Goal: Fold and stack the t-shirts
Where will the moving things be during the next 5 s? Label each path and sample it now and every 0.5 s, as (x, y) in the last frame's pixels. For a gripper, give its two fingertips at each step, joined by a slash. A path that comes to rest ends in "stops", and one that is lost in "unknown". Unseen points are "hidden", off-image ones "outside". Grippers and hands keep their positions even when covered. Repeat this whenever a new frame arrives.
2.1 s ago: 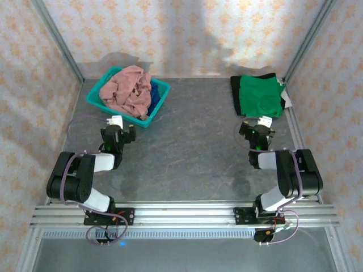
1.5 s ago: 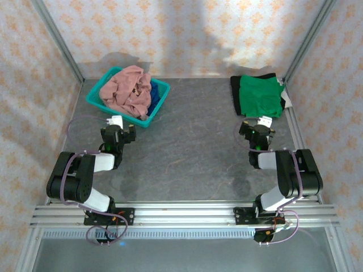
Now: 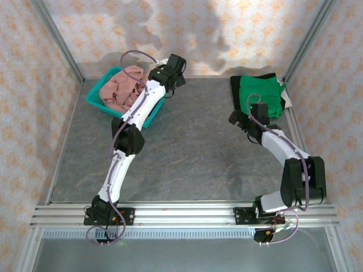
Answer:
teal plastic basket: (128, 96) (128, 96) (129, 98) (113, 104) (112, 102) (110, 99) (106, 100) (105, 101) (94, 102) (91, 100) (92, 103)
pink printed t-shirt: (128, 92) (128, 92) (128, 94) (115, 100) (114, 97) (112, 95) (111, 96) (111, 96) (100, 97) (96, 97) (96, 100)
blue t-shirt: hidden (141, 99) (141, 101) (117, 114) (118, 113) (116, 111) (112, 112) (109, 112) (99, 112) stops
robot's left gripper: (162, 85)/(176, 79) (157, 90)/(165, 82) (164, 91)/(169, 87) (136, 122)/(145, 121) (140, 113)/(153, 112) (138, 113)/(147, 113) (125, 114)/(139, 113) (125, 123)/(131, 124) (114, 121)/(118, 122) (105, 116)/(121, 117) (105, 88)/(120, 82)
robot's right gripper: (234, 118)/(250, 127) (228, 121)/(244, 129) (227, 121)/(242, 129) (229, 125)/(245, 133) (230, 126)/(246, 135) (232, 129)/(249, 138) (230, 132)/(246, 141) (229, 131)/(245, 140) (229, 130)/(245, 139) (231, 130)/(247, 139) (230, 125)/(245, 134)

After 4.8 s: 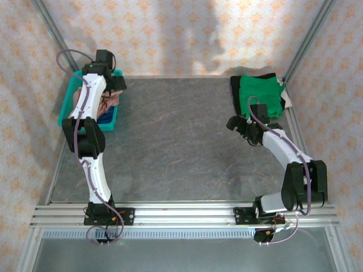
teal plastic basket: (91, 100) (94, 107) (103, 105) (111, 104) (100, 108) (85, 116) stops
pink printed t-shirt: (96, 98) (95, 103) (95, 106) (105, 101) (99, 107) (86, 113) (86, 112) (92, 100) (101, 99) (155, 85) (175, 121)
blue t-shirt: (98, 111) (104, 113) (100, 106) (116, 109) (109, 117) (95, 123) (95, 122) (94, 121) stops
robot's left gripper: (100, 94)/(119, 89) (114, 92)/(119, 91) (98, 79)/(102, 77) (126, 82)/(128, 82) (122, 97)/(125, 97) (102, 103)/(114, 101) (107, 98)/(108, 98) (92, 69)/(92, 69) (79, 55)/(79, 55) (154, 48)/(154, 48) (122, 94)/(139, 86)
robot's right gripper: (231, 125)/(247, 135) (231, 124)/(244, 132) (232, 127)/(245, 135) (235, 127)/(248, 135) (235, 129)/(249, 136) (236, 130)/(252, 138) (236, 131)/(252, 139) (234, 130)/(249, 138) (232, 127)/(246, 135) (230, 122)/(243, 129) (225, 129)/(237, 136)

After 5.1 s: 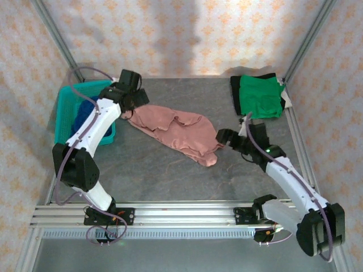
pink printed t-shirt: (177, 131) (178, 131) (182, 131) (186, 131) (189, 134) (189, 134) (188, 133) (179, 135) (171, 145) (173, 144) (170, 141)
robot's left gripper: (123, 106)/(141, 98) (143, 117)/(159, 116) (158, 124)/(162, 125) (152, 101)/(152, 101) (123, 119)/(133, 116) (139, 146)/(156, 146) (150, 152)/(150, 152) (122, 101)/(122, 101) (138, 116)/(138, 116) (136, 117)/(136, 117) (129, 106)/(129, 106)
robot's right gripper: (218, 135)/(231, 140) (193, 145)/(207, 145) (206, 137)/(206, 137) (228, 105)/(228, 105) (211, 82)/(223, 83) (198, 156)/(211, 154) (211, 165)/(218, 164) (224, 114)/(224, 114) (211, 125)/(224, 124) (183, 181)/(194, 174) (200, 156)/(200, 156)

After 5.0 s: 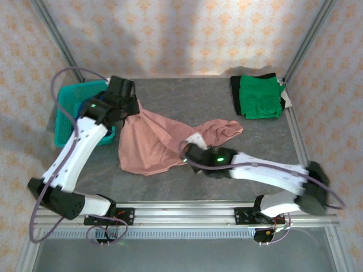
pink printed t-shirt: (170, 141) (173, 124) (188, 82) (182, 101) (188, 132) (190, 139) stops
robot's left gripper: (129, 105)/(129, 105) (121, 70)/(121, 70) (140, 36)/(140, 36) (131, 93)/(131, 93) (127, 149)/(140, 145) (139, 114)/(151, 111) (153, 106)/(162, 106) (154, 99)/(154, 99) (142, 120)/(150, 119) (134, 108)/(144, 106) (143, 108)/(145, 108)
robot's right gripper: (200, 155)/(200, 155) (235, 90)/(235, 90) (240, 29)/(240, 29) (234, 100)/(234, 100) (236, 146)/(241, 148) (219, 124)/(229, 126) (215, 143)/(225, 146) (227, 156)/(232, 158) (229, 157)/(233, 159) (224, 144)/(229, 146) (222, 142)/(228, 144)

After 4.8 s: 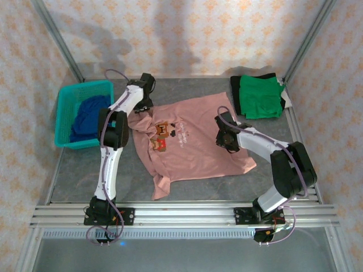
pink printed t-shirt: (190, 139) (189, 139) (189, 138) (188, 138) (188, 138) (188, 138) (188, 139) (182, 144) (178, 147) (178, 147) (180, 145)
robot's left gripper: (138, 111)/(142, 110) (152, 100)/(154, 99) (158, 90)/(166, 87) (134, 99)/(147, 95) (116, 120)/(128, 117) (119, 120)/(131, 117) (141, 152)/(145, 151) (128, 161)/(130, 160) (135, 119)/(146, 115) (145, 103)/(152, 100) (159, 95)/(165, 91)
robot's right gripper: (222, 142)/(228, 144) (223, 142)/(228, 144) (226, 153)/(232, 156) (224, 104)/(230, 106) (231, 103)/(236, 105) (232, 108)/(241, 111) (227, 149)/(236, 153) (229, 153)/(237, 157) (223, 126)/(232, 130) (214, 110)/(219, 113) (228, 118)/(233, 121)

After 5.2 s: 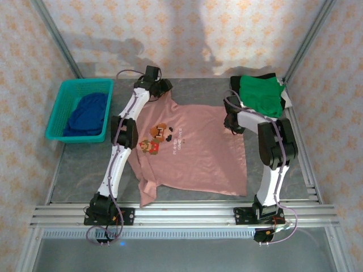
robot's left gripper: (164, 91)/(170, 87) (148, 98)/(161, 93) (129, 147)/(142, 146) (127, 150)/(128, 150) (107, 169)/(115, 165) (129, 169)/(144, 164) (140, 179)/(142, 178) (125, 183)/(128, 181) (127, 177)/(140, 173) (139, 121)/(150, 117) (143, 110)/(154, 107)
robot's right gripper: (232, 125)/(237, 128) (221, 124)/(228, 127) (226, 126)/(233, 129) (228, 123)/(235, 126) (229, 120)/(236, 123) (223, 137)/(232, 139) (226, 147)/(236, 149) (232, 148)/(242, 152) (233, 160)/(245, 167) (220, 114)/(229, 118) (230, 98)/(239, 101)

